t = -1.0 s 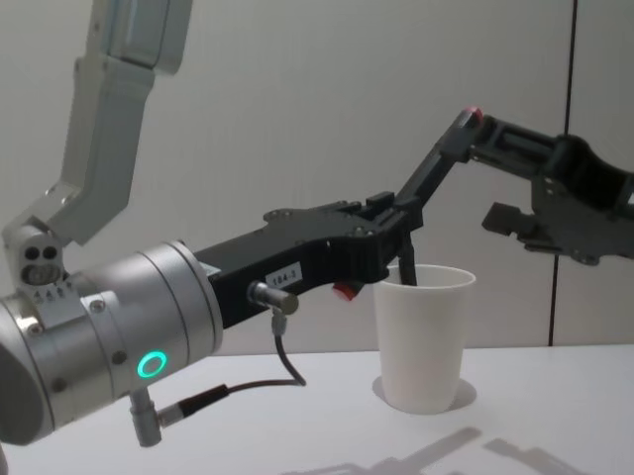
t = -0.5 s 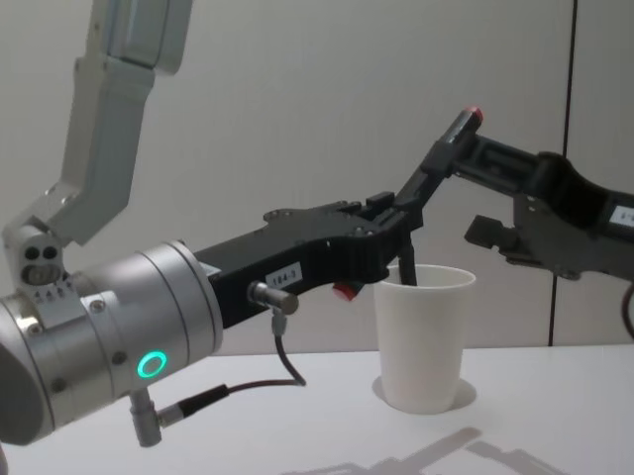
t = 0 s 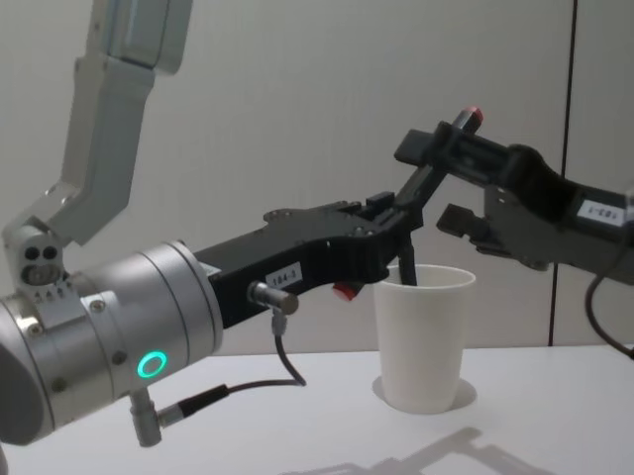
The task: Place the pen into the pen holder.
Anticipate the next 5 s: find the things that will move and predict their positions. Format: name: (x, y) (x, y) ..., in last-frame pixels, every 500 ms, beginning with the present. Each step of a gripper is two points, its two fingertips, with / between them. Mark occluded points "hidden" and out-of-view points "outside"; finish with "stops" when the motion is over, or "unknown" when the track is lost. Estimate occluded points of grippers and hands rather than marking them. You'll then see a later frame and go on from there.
black marker with red ends: (409, 203) (409, 203) (409, 203) (409, 203) (409, 203) (410, 204) (413, 207) (414, 208) (455, 174) (482, 152) (472, 161)
left gripper: (388, 200)/(414, 209) (388, 200)/(414, 209) (388, 200)/(414, 209) (388, 200)/(414, 209) (388, 200)/(414, 209) (389, 202)/(415, 210) (379, 201)/(431, 212) (361, 202)/(451, 217) stops
right gripper: (403, 147)/(444, 219) (389, 139)/(431, 209) (390, 141)/(430, 204) (390, 143)/(430, 199) (390, 144)/(429, 194) (395, 150)/(412, 180) (398, 154)/(410, 178) (398, 154)/(410, 178) (436, 123)/(447, 145) (459, 105)/(472, 122) (449, 119)/(465, 129)

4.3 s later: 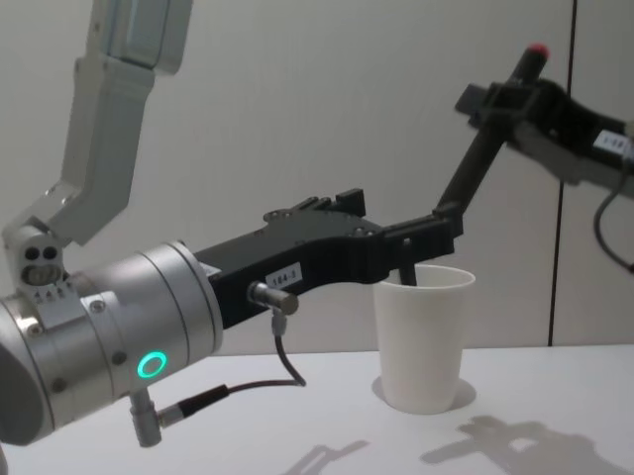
black marker with red ends: (485, 148) (476, 158) (467, 167) (458, 176) (431, 246) (404, 317) stops
left gripper: (358, 202)/(455, 218) (358, 202)/(455, 218) (358, 202)/(455, 218) (358, 202)/(455, 218) (358, 202)/(455, 218) (358, 202)/(455, 218) (357, 202)/(455, 218) (355, 203)/(453, 218) (333, 204)/(429, 223) (283, 206)/(378, 231) (234, 208)/(327, 239)
right gripper: (464, 100)/(475, 120) (453, 114)/(468, 126) (442, 128)/(460, 132) (432, 142)/(453, 139) (409, 158)/(447, 153) (386, 175)/(442, 168) (403, 151)/(471, 147) (437, 121)/(509, 122) (464, 133)/(539, 134) (494, 183)/(575, 178) (524, 233)/(612, 223)

